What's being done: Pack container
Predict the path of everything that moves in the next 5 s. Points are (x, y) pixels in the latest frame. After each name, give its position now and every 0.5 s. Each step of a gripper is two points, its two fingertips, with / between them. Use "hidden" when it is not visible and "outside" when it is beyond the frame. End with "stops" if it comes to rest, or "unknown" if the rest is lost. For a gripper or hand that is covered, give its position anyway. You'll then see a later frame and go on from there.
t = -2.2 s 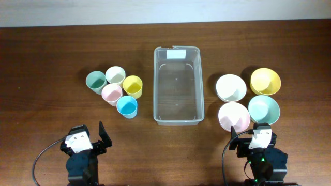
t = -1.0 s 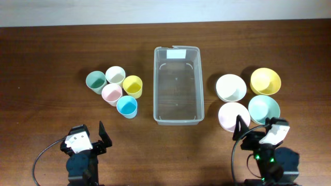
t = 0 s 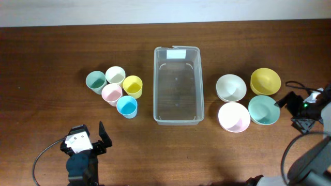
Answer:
teal bowl: (264, 110) (264, 106) (264, 82) (181, 58) (173, 70) stops
yellow bowl: (265, 82) (266, 79) (267, 72) (267, 72) (267, 72) (267, 72) (268, 69) (254, 51) (204, 54) (174, 68) (173, 71)
robot's right gripper: (276, 104)/(292, 123) (272, 110)/(274, 113) (268, 89)/(268, 89) (192, 61)/(192, 61) (180, 58)/(188, 60) (268, 53)/(279, 62) (274, 77)/(280, 85) (272, 75)/(272, 75) (198, 56)/(198, 56) (184, 64)/(185, 64) (193, 60)/(197, 61)

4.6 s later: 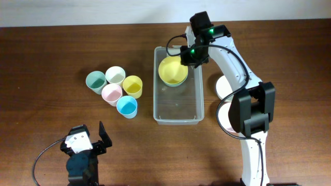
white bowl: (231, 88) (231, 88) (231, 84) (229, 74) (212, 48) (172, 56) (171, 66) (172, 70) stops
robot's right gripper: (180, 62)/(186, 62) (210, 59)/(216, 60) (244, 83)/(254, 88) (239, 86)/(239, 86) (217, 45)/(217, 45) (184, 59)/(184, 59) (184, 63)/(184, 63) (189, 65)/(196, 67) (233, 68)/(245, 71) (238, 102)/(250, 106) (244, 119)/(253, 124)

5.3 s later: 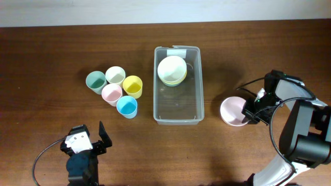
pink bowl: (235, 111) (241, 63) (205, 59) (185, 63) (170, 66) (171, 68) (172, 69) stops
robot's left gripper: (74, 131)/(100, 123) (74, 131)/(100, 123) (74, 131)/(100, 123) (74, 131)/(100, 123) (74, 131)/(100, 123) (74, 131)/(100, 123) (74, 131)/(100, 123) (74, 131)/(100, 123) (74, 131)/(100, 123) (75, 129)/(101, 121) (81, 122)/(106, 116)
robot's right gripper: (243, 122)/(243, 122) (244, 69)/(244, 69) (183, 58)/(183, 58) (176, 58)/(182, 58) (174, 57)/(179, 58) (172, 67)/(176, 67) (150, 62)/(154, 61) (156, 65)/(160, 64) (207, 38)/(221, 39) (284, 36)/(308, 53) (285, 37)/(309, 53)

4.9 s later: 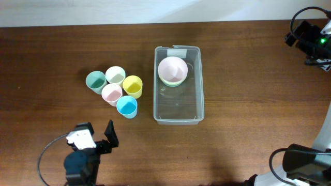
green cup: (96, 82) (96, 82) (96, 82) (96, 81) (96, 81) (121, 75) (173, 80) (184, 85) (184, 90) (186, 92) (186, 92)
robot's left gripper: (84, 125)/(110, 120) (69, 92)/(92, 80) (82, 89)/(101, 77) (90, 87)/(90, 87) (89, 87)/(89, 87) (88, 61)/(88, 61) (169, 74)/(169, 74) (178, 84)/(178, 84) (180, 79)/(182, 80) (177, 82)/(180, 84) (175, 93)/(178, 95)

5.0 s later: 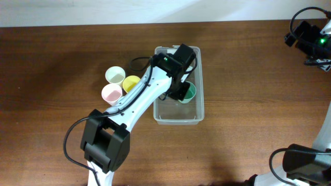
green cup: (186, 92) hidden hidden hidden (189, 86) stops
cream cup: (116, 77) (116, 77) (116, 77) (116, 77) (116, 77) (116, 77) (123, 76) (140, 73) (157, 71) (169, 86) (170, 93)
robot's left gripper: (175, 93)/(178, 95) (189, 106)/(193, 109) (183, 98)/(187, 100) (180, 103)/(182, 104) (133, 69)/(150, 72) (96, 71)/(110, 67) (107, 79)/(113, 77) (101, 65)/(101, 65) (133, 61)/(134, 61) (161, 84)/(161, 84) (160, 90)/(162, 90)

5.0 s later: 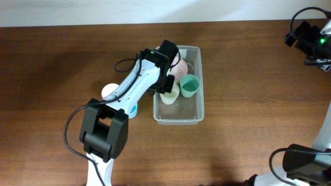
pink cup: (112, 95) (112, 95) (112, 95) (112, 95) (113, 95) (114, 96) (109, 84) (146, 84) (177, 95) (183, 100) (183, 101)
blue cup: (127, 107) (127, 107) (127, 107) (127, 107) (127, 107) (133, 114) (140, 128) (137, 134) (135, 135) (137, 134) (142, 131)
robot's left gripper: (160, 90)/(162, 90) (154, 83)/(167, 85) (115, 62)/(134, 63) (93, 85)/(109, 82) (104, 99)/(114, 97) (107, 99)/(107, 99) (97, 90)/(97, 90) (140, 84)/(140, 84) (168, 95)/(168, 95) (174, 99)/(174, 99) (169, 98)/(181, 101)

